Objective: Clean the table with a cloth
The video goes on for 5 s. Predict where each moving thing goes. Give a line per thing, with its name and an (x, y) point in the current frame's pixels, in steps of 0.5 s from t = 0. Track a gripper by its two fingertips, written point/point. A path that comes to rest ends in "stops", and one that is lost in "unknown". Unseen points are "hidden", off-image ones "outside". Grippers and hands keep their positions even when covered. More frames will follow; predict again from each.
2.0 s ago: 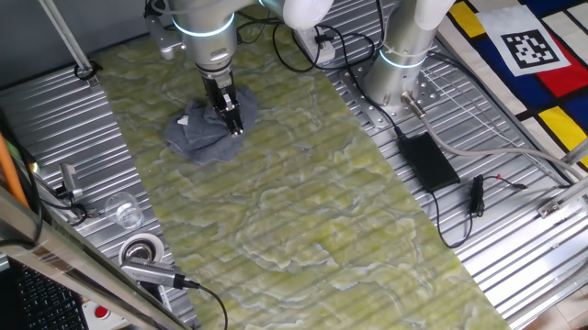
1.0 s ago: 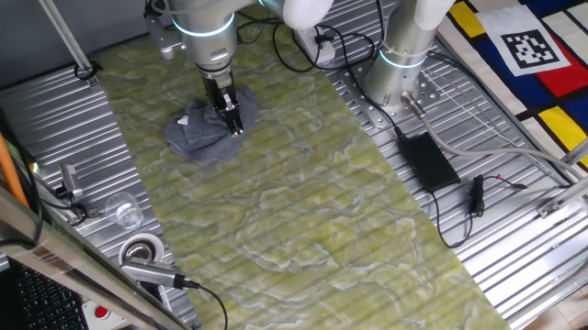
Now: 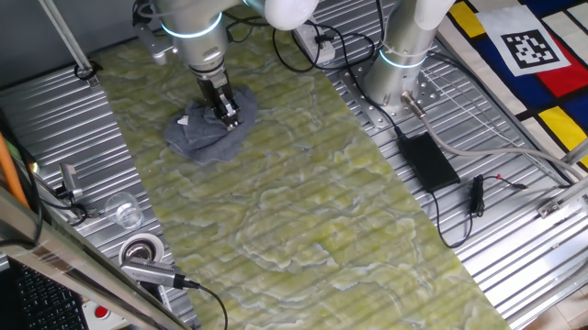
gripper: (231, 127)/(222, 115) (227, 122)/(226, 121) (227, 117)/(227, 117) (231, 113)/(229, 111) (238, 119)/(224, 108) (244, 123)/(220, 103) (245, 128)/(220, 108) (244, 130)/(224, 114) (245, 134)/(226, 118) (239, 145)/(231, 136) (233, 148)/(232, 147)

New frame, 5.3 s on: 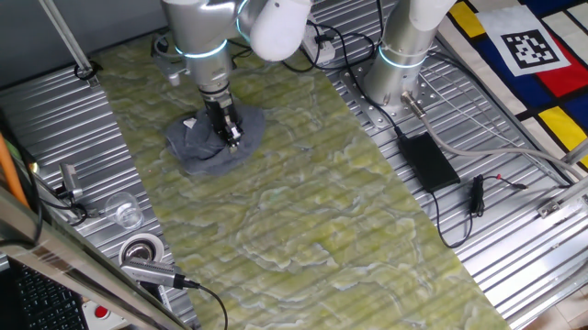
gray cloth: (214, 138) (214, 138) (214, 138) (214, 138) (214, 138) (214, 138) (213, 141) (210, 147) (213, 161) (217, 176) (220, 188)
gripper: (232, 149)/(231, 148) (233, 149)/(231, 147) (232, 147)/(231, 146) (232, 147)/(230, 146) (232, 147)/(230, 146) (232, 146)/(231, 145) (231, 150)/(229, 149) (223, 162)/(222, 161) (221, 183)/(220, 181) (228, 203)/(226, 202) (247, 196)/(245, 194)

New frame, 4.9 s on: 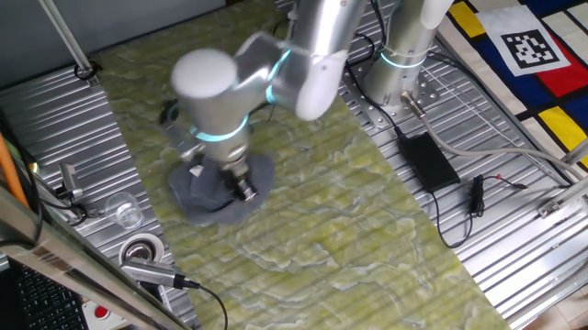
gray cloth: (220, 188) (237, 182) (244, 173) (248, 167) (255, 166) (261, 166) (260, 168) (263, 169) (277, 178) (292, 186) (301, 192)
gripper: (241, 201)/(240, 200) (270, 180)/(268, 179) (272, 160)/(271, 159) (271, 144)/(270, 143) (287, 148)/(285, 147) (291, 164)/(290, 163) (292, 165)/(290, 163) (292, 165)/(290, 164) (292, 165)/(290, 164) (315, 184)/(314, 183) (336, 211)/(334, 209)

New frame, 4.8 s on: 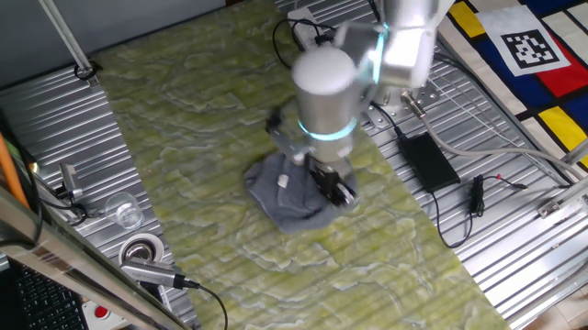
gray cloth: (300, 191) (302, 194) (300, 196) (300, 196) (300, 196) (306, 204) (323, 219) (325, 228) (320, 232) (314, 234) (309, 236)
gripper: (335, 206)/(333, 205) (332, 213)/(331, 211) (330, 213)/(328, 211) (330, 212)/(328, 212) (330, 212)/(328, 211) (348, 226)/(346, 225) (364, 247)/(362, 246) (348, 263)/(346, 262) (331, 259)/(329, 258) (318, 265)/(316, 264) (317, 262)/(315, 261)

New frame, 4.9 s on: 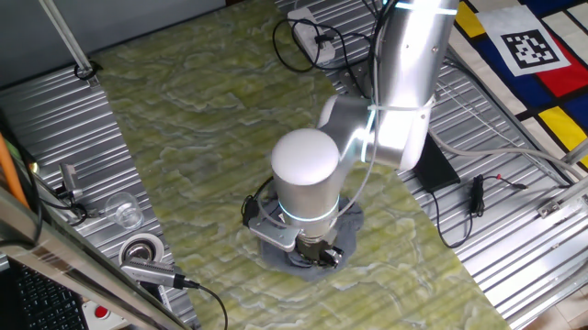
gray cloth: (309, 236) (309, 236) (309, 236) (309, 236) (308, 235) (307, 235) (301, 237) (293, 240) (282, 241) (266, 242) (266, 242)
gripper: (317, 263)/(314, 262) (316, 263)/(314, 262) (317, 263)/(314, 261) (317, 261)/(315, 260) (317, 262)/(315, 260) (314, 261)/(312, 260) (297, 269)/(295, 268) (280, 276)/(278, 275) (262, 276)/(260, 275) (243, 277)/(241, 275) (244, 275)/(242, 273)

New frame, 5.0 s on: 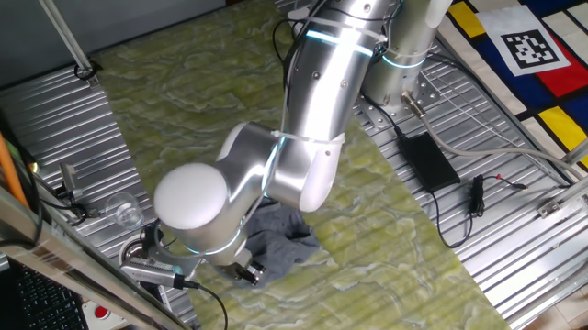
gray cloth: (266, 242) (266, 242) (266, 242) (261, 241) (254, 236) (247, 230) (241, 225) (244, 214) (246, 207) (253, 202) (255, 201)
gripper: (244, 275)/(242, 273) (244, 276)/(242, 275) (245, 275)/(243, 273) (238, 275)/(236, 274) (215, 285)/(213, 284) (207, 271)/(205, 270) (205, 254)/(203, 252) (203, 237)/(201, 236) (208, 228)/(205, 227) (223, 223)/(221, 222) (228, 225)/(226, 224)

